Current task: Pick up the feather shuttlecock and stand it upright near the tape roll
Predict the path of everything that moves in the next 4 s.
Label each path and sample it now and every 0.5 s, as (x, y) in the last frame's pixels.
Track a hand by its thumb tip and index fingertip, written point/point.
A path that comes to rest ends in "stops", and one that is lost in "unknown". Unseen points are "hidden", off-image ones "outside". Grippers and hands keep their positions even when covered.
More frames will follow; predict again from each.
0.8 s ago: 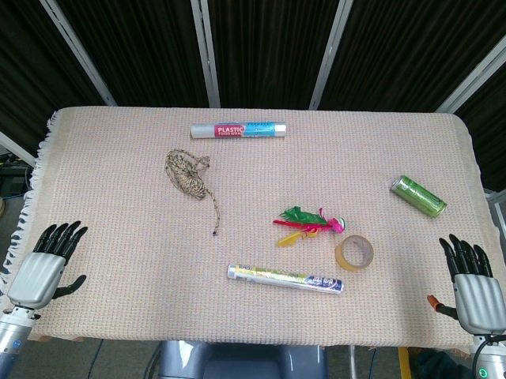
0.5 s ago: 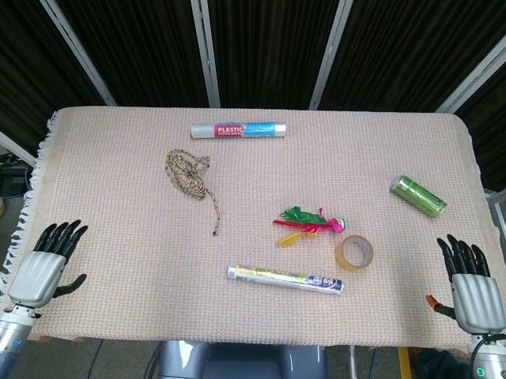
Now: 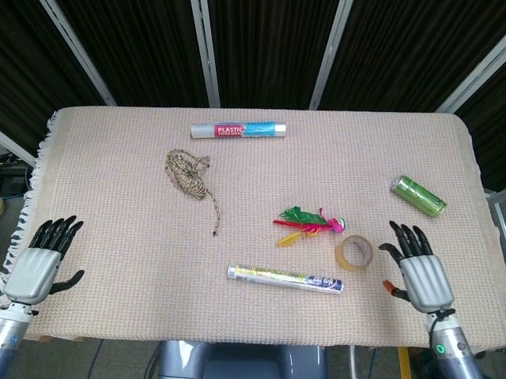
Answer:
colorful feather shuttlecock: (311, 224) (311, 224) (311, 224) (311, 224) (316, 223) (338, 218) (350, 214) stops
left robot hand: (83, 272)/(82, 223) (81, 268)/(79, 219) (78, 263)/(75, 215) (77, 261)/(74, 212) (75, 261)/(71, 212) (79, 265)/(77, 216) (83, 268)/(81, 219) (83, 269)/(81, 220) (80, 269)/(77, 220)
right robot hand: (385, 282)/(379, 247) (317, 264)/(304, 234) (304, 249)/(293, 223) (296, 248)/(286, 233) (304, 239)/(300, 229) (336, 226)/(332, 215) (363, 226)/(355, 197) (405, 257)/(404, 201) (450, 287)/(468, 228)

